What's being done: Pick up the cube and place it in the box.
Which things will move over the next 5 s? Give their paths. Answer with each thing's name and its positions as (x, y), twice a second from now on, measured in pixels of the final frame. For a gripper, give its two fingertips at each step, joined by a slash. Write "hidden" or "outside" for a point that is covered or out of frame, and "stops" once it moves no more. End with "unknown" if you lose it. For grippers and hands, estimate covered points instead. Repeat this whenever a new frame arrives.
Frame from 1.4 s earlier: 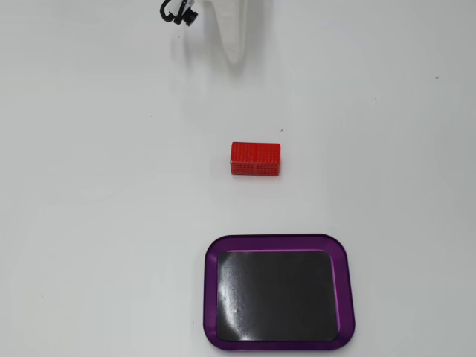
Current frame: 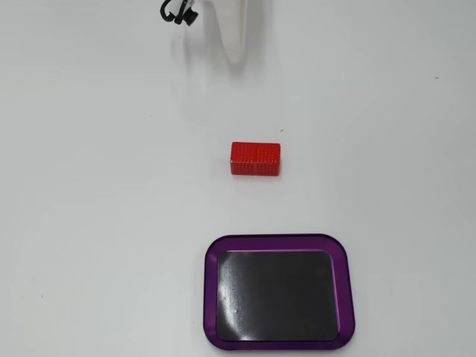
white robot gripper: (234, 62)/(236, 63) (234, 62)/(236, 63) (234, 62)/(236, 63) (223, 42)/(226, 44) (209, 47)/(212, 49) (215, 95)/(218, 99) (244, 159)/(244, 137) (255, 180)/(254, 143) (257, 181)/(256, 142) (257, 179)/(256, 141) (262, 176)/(260, 149)

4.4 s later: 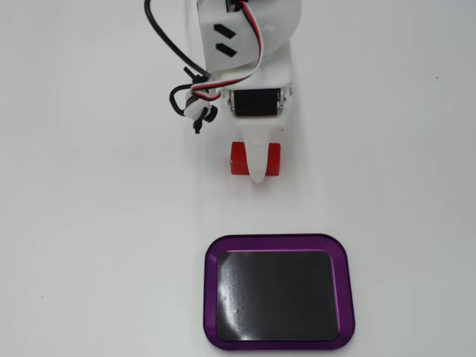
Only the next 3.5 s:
red rectangular block: (255, 158) (254, 147) (274, 199) (278, 266) (282, 293) stops
white robot gripper: (257, 182)/(256, 142) (257, 166)/(256, 138) (280, 219)/(277, 190) (286, 288)/(282, 254) (283, 278)/(279, 247) (276, 177)/(275, 176) outside (240, 10)/(241, 13)

